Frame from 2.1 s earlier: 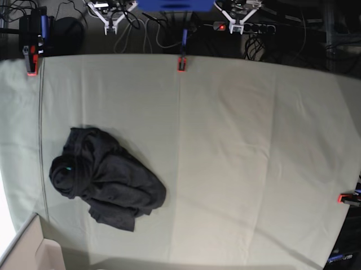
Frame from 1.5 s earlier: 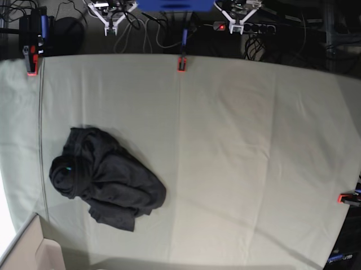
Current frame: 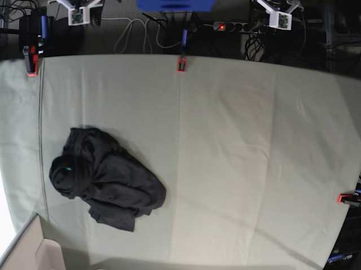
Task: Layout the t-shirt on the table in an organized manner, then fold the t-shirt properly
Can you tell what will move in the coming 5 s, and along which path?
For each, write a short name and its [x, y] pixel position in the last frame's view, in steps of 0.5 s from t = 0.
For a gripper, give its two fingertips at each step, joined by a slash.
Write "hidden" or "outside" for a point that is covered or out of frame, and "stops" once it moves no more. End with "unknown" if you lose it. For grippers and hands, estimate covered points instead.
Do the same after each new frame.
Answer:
dark grey t-shirt: [107, 179] [107, 179] [107, 179] [107, 179] [117, 168] [127, 158] [138, 148] [142, 145] [143, 145] [164, 143] [197, 140]
robot's left gripper: [251, 25]/[251, 25] [262, 48]/[261, 48] [269, 77]/[258, 76] [273, 84]/[254, 81] [273, 81]/[254, 78] [274, 92]/[254, 89] [276, 109]/[257, 107] [231, 82]/[214, 78] [216, 100]/[202, 97] [301, 122]/[301, 122] [333, 105]/[332, 105]
robot's right gripper: [98, 22]/[97, 23] [94, 54]/[93, 54] [97, 95]/[87, 95] [104, 157]/[83, 157] [112, 149]/[94, 148] [127, 141]/[124, 142] [196, 97]/[186, 102] [184, 95]/[158, 106] [171, 93]/[146, 103] [154, 107]/[128, 116] [149, 132]/[124, 140]

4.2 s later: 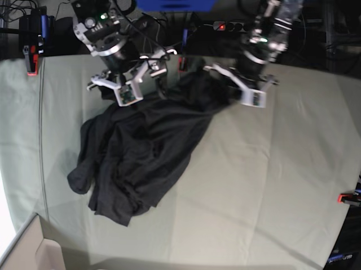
dark grey t-shirt: [144, 145] [177, 142] [203, 139] [205, 139] [202, 139] [192, 129] [185, 121] stops
robot's left gripper: [230, 103]/[228, 102] [329, 123]/[328, 123] [332, 103]/[332, 103] [331, 103]/[331, 103] [332, 105]/[331, 106] [332, 105]/[332, 105] [325, 100]/[324, 100] [339, 106]/[320, 111] [282, 182]/[259, 182] [233, 181]/[212, 175] [229, 171]/[228, 171]
robot's right gripper: [162, 97]/[136, 106] [154, 115]/[127, 123] [132, 153]/[108, 158] [109, 154]/[88, 155] [98, 137]/[98, 137] [71, 100]/[71, 100] [84, 69]/[83, 69] [82, 69]/[67, 70] [83, 69]/[66, 70] [69, 73]/[53, 71] [62, 83]/[46, 82]

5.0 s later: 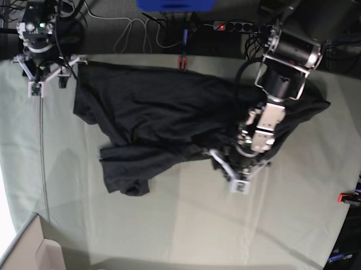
dark grey t-shirt: [186, 120] [188, 120] [190, 120] [191, 120] [192, 120] [193, 135] [198, 145] [202, 152] [201, 150] stops
robot's left gripper: [229, 171]/[228, 171] [299, 206]/[298, 206] [322, 196]/[322, 196] [326, 170]/[325, 170] [324, 160]/[323, 160] [330, 186]/[329, 186] [323, 233]/[322, 233] [321, 229]/[321, 230] [322, 222]/[321, 223] [322, 237]/[316, 240] [321, 215]/[304, 223]
robot's right gripper: [62, 83]/[46, 82] [71, 116]/[54, 116] [90, 143]/[72, 145] [131, 163]/[112, 173] [137, 166]/[130, 171] [119, 210]/[119, 211] [116, 257]/[115, 257] [126, 257]/[124, 258] [124, 266]/[109, 267] [113, 205]/[99, 207] [115, 182]/[102, 185]

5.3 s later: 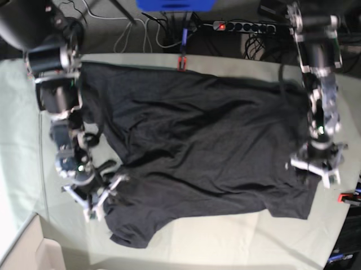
dark grey t-shirt: [201, 149] [201, 149] [197, 150] [188, 154] [179, 161] [179, 161] [179, 161] [179, 161] [179, 161] [181, 160] [183, 158]
robot's left gripper: [322, 176]/[303, 182] [318, 133]/[298, 137] [335, 127]/[317, 134] [334, 124]/[316, 130] [324, 111]/[305, 118] [295, 101]/[276, 107] [289, 125]/[288, 126] [297, 109]/[296, 109] [285, 116]/[264, 124] [291, 128]/[289, 128] [313, 103]/[312, 104]
robot's right gripper: [111, 197]/[97, 199] [113, 192]/[100, 192] [123, 188]/[121, 188] [73, 223]/[72, 223] [75, 225]/[54, 223] [54, 179]/[35, 174] [51, 157]/[29, 154] [48, 157]/[27, 152] [52, 142]/[30, 138] [53, 132]/[31, 129] [54, 134]/[32, 130]

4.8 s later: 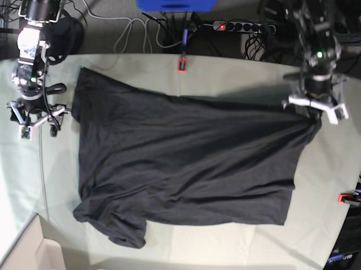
dark grey t-shirt: [183, 159] [184, 157] [185, 156] [186, 155] [186, 155] [187, 152] stops
robot's left gripper: [314, 117]/[313, 117] [314, 101]/[312, 102] [327, 131]/[306, 139] [314, 82]/[295, 88] [300, 91]/[286, 98] [313, 91]/[312, 92] [306, 88]/[305, 89] [314, 141]/[307, 145] [311, 99]/[303, 102] [320, 69]/[313, 72] [313, 109]/[307, 114]
robot's right gripper: [53, 134]/[31, 130] [57, 131]/[36, 127] [58, 120]/[35, 117] [60, 111]/[37, 109] [61, 105]/[38, 103] [61, 105]/[38, 103] [65, 106]/[42, 104] [65, 96]/[41, 95] [67, 95]/[43, 94] [66, 96]/[43, 94] [66, 99]/[43, 98]

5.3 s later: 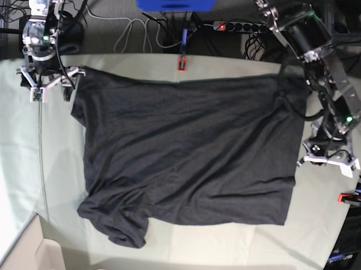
dark grey t-shirt: [187, 150] [187, 150] [187, 150] [184, 152] [174, 158] [178, 156] stops
robot's left gripper: [317, 154]/[311, 159] [323, 95]/[313, 101] [311, 91]/[298, 100] [288, 139]/[287, 140] [254, 175]/[252, 176] [284, 171]/[283, 172] [307, 122]/[306, 122] [255, 159]/[250, 159] [280, 157]/[252, 158] [276, 117]/[253, 119] [268, 129]/[261, 130]
robot's right gripper: [66, 98]/[42, 97] [63, 101]/[40, 99] [65, 105]/[42, 103] [57, 107]/[34, 106] [55, 106]/[32, 104] [51, 107]/[29, 105] [51, 111]/[29, 109] stops

